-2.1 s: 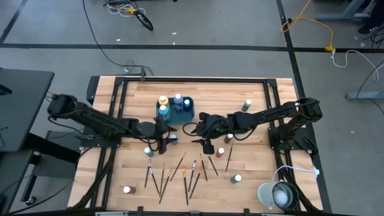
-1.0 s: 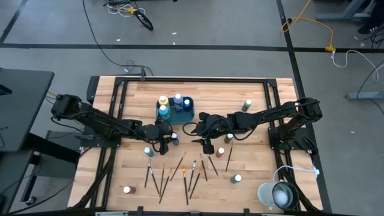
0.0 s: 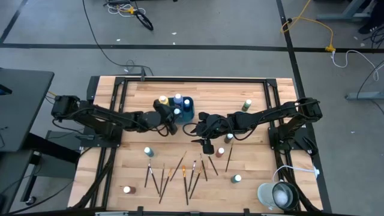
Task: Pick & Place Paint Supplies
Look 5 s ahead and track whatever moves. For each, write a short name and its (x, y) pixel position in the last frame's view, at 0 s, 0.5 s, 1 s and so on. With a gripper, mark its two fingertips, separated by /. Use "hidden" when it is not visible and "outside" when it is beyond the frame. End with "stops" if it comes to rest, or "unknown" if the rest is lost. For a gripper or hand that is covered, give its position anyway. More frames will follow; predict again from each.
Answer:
small blue paint bottle: (177, 114) (176, 116) (173, 116) (170, 117) (169, 117) hidden hidden hidden hidden hidden hidden
small red paint bottle: (220, 152) (220, 152) (220, 152) (220, 152) (220, 152) (220, 152) (220, 152) hidden hidden hidden (208, 153)
robot's left gripper: (178, 109)/(181, 113) (176, 110)/(179, 114) (171, 113)/(174, 116) (169, 112)/(172, 116) (169, 113)/(172, 118) (169, 112)/(174, 117) (177, 113)/(180, 119) (178, 117)/(180, 124) stops
robot's right gripper: (192, 141)/(191, 133) (191, 141)/(190, 133) (191, 141)/(190, 133) (191, 141)/(190, 133) (191, 141)/(190, 133) (191, 141)/(190, 133) (191, 142)/(190, 134) (208, 160)/(206, 152) (218, 157)/(216, 150) (221, 156)/(220, 150) (215, 156)/(214, 151)

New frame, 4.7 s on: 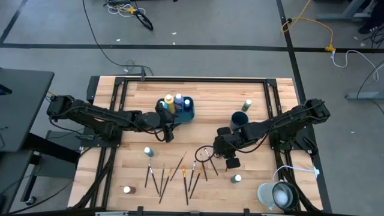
small red paint bottle: hidden (208, 153) (190, 133) hidden hidden hidden hidden hidden (188, 109) stops
robot's right gripper: (221, 155)/(219, 151) (210, 154)/(208, 149) (193, 135)/(191, 130) (188, 117)/(186, 112) (190, 113)/(188, 109) (189, 113)/(187, 107) (188, 113)/(187, 107) (188, 111)/(186, 104) (198, 110)/(197, 102) (215, 113)/(215, 106) (233, 101)/(236, 95)

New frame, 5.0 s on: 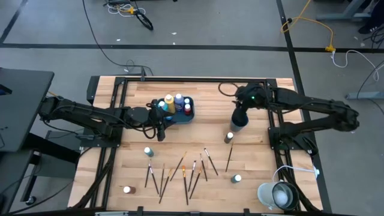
dark teal cup: (239, 121) (239, 121) (239, 121) (239, 121) (239, 121) (237, 122) (236, 122) (236, 122) (235, 122) (231, 122) (229, 122)
robot's right gripper: (233, 101)/(236, 95) (242, 100)/(247, 96) (248, 102)/(253, 99) (244, 102)/(249, 98) (248, 105)/(253, 102) (247, 104)/(252, 100) (253, 101)/(257, 96) (259, 113)/(262, 107) (258, 112)/(260, 106) (261, 111)/(263, 105) (258, 111)/(260, 105)

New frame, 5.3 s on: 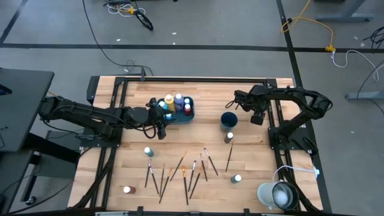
small green paint bottle: hidden hidden hidden hidden hidden (243, 102) (221, 92) (205, 98) (192, 109) (189, 113) (188, 114)
robot's right gripper: (263, 113)/(265, 108) (258, 112)/(258, 107) (257, 112)/(256, 106) (253, 111)/(253, 106) (250, 112)/(250, 107) (239, 107)/(240, 103) (217, 93)/(219, 89) (203, 96)/(205, 92) (189, 110)/(190, 105) (187, 115)/(189, 111) (185, 114)/(188, 110)

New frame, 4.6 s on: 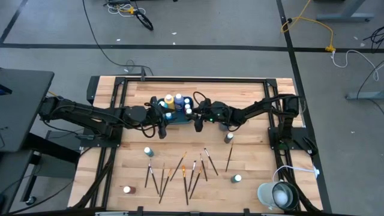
dark teal cup: (227, 121) (227, 122) (228, 122) (229, 123) (230, 124) (230, 124) (230, 124) (230, 124) (231, 123) (231, 122) (220, 106)
robot's right gripper: (187, 115)/(189, 111) (186, 114)/(188, 110) (186, 115)/(188, 109) (186, 113)/(189, 107) (188, 119)/(190, 111) (205, 137)/(204, 128) (224, 153)/(223, 145) (223, 135)/(224, 127) (225, 128)/(228, 120) (226, 127)/(227, 124) (217, 113)/(217, 113)

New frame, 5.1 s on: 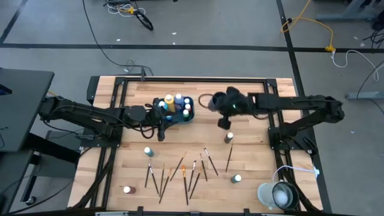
robot's right gripper: (215, 108)/(215, 108) (209, 109)/(209, 109) (209, 108)/(209, 107) (209, 108)/(210, 103) (219, 121)/(219, 113) (223, 138)/(223, 130) (226, 140)/(226, 132) (226, 139)/(225, 131) (227, 137)/(227, 130) (227, 138)/(228, 130) (225, 135)/(225, 131)

